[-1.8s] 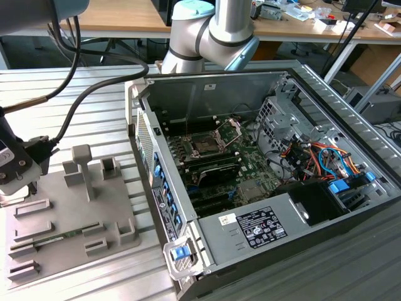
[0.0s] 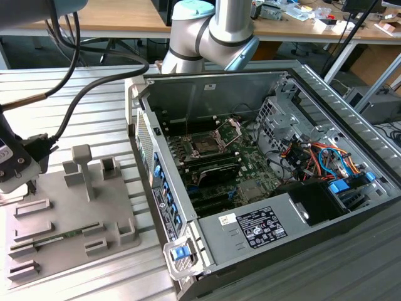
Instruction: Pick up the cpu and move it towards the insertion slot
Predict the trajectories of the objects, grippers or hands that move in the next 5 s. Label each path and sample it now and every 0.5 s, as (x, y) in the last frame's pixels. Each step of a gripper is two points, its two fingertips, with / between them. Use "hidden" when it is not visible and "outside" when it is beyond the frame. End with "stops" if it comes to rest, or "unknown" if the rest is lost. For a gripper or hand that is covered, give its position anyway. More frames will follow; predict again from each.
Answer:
silver square CPU: (14, 193) (13, 192) (12, 191) (11, 190) (10, 188) (10, 187) (9, 185) (8, 183) (7, 182) (6, 181) (5, 179)
robot gripper: (0, 200)/(33, 191) (0, 199)/(32, 190) (0, 198)/(32, 189) (0, 197)/(31, 188) (0, 195)/(30, 187) (0, 194)/(29, 185) (0, 192)/(28, 184) (0, 191)/(27, 182) (0, 190)/(26, 181) (0, 188)/(25, 179) (0, 187)/(25, 178)

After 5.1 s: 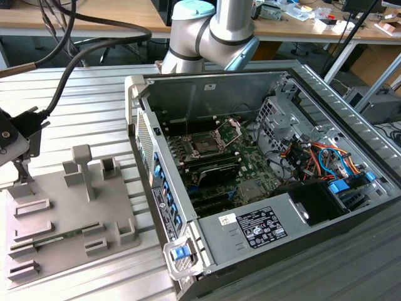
silver square CPU: (5, 179) (4, 177) (4, 176) (3, 176) (3, 175) (2, 174) (2, 173) (1, 172) (1, 171) stops
robot gripper: (0, 186)/(24, 177) (0, 185)/(24, 177) (0, 185)/(23, 176) (0, 184)/(23, 175) (0, 183)/(22, 174) (0, 182)/(22, 174) (0, 182)/(21, 173) (0, 180)/(21, 172) (0, 179)/(20, 170) stops

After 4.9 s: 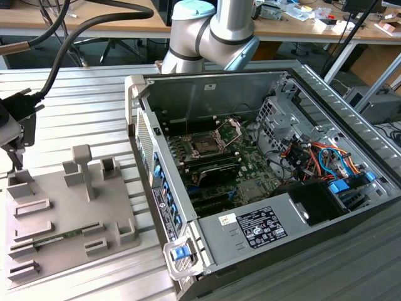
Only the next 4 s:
robot gripper: (0, 177)/(19, 169) (0, 177)/(19, 168) (0, 176)/(18, 167) (0, 175)/(18, 166) (0, 174)/(18, 166) (0, 173)/(17, 164) stops

